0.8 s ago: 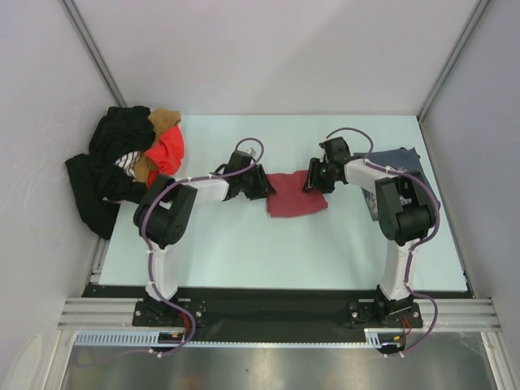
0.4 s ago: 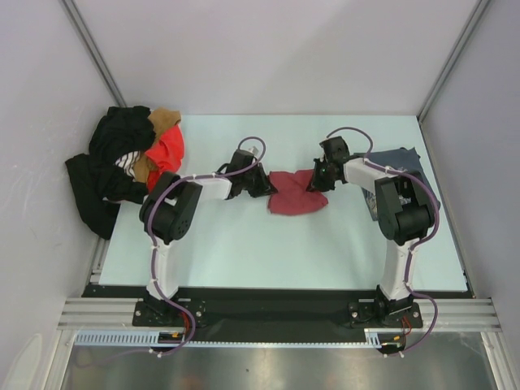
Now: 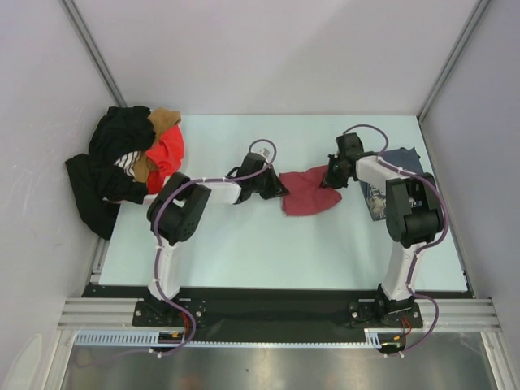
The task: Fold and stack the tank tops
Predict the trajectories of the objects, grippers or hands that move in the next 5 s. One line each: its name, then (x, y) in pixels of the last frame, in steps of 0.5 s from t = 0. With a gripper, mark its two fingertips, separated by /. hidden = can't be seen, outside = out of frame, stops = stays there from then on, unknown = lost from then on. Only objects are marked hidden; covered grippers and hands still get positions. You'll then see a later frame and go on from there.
folded dark red tank top: (310, 191) (352, 182) (376, 170) (394, 171) (394, 173) (395, 175) stops
robot's left gripper: (289, 193)/(289, 193) (338, 180)/(338, 180) (364, 171)/(364, 171) (379, 175)/(379, 175) (368, 184)/(378, 175) (356, 175)/(369, 166) (334, 171)/(346, 164) (307, 158)/(320, 155) (297, 170)/(311, 168) (295, 170)/(308, 169) (276, 188)/(291, 189)
robot's right gripper: (324, 186)/(324, 186) (358, 174)/(358, 174) (382, 165)/(382, 165) (401, 160)/(401, 160) (400, 165)/(408, 174) (416, 155)/(430, 168) (390, 163)/(390, 163) (375, 161)/(375, 161) (368, 168)/(368, 168) (397, 152)/(397, 152) (390, 166)/(390, 166)

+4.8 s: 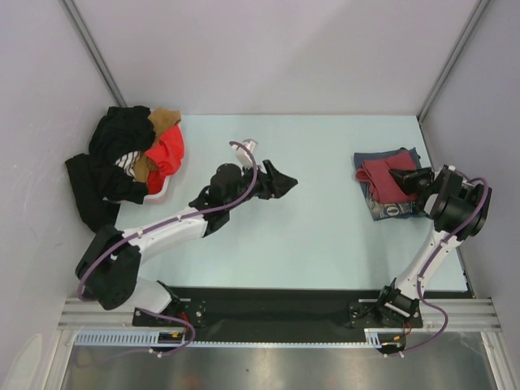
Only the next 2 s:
robot's left gripper: (282, 180)/(296, 180) (251, 188)/(270, 190) (209, 211)/(235, 213) (205, 224)/(229, 229) (206, 224)/(230, 230)
robot's right gripper: (391, 170)/(391, 170) (379, 147)/(379, 148) (327, 179)/(341, 183) (315, 222)/(337, 219) (313, 223)/(334, 220)

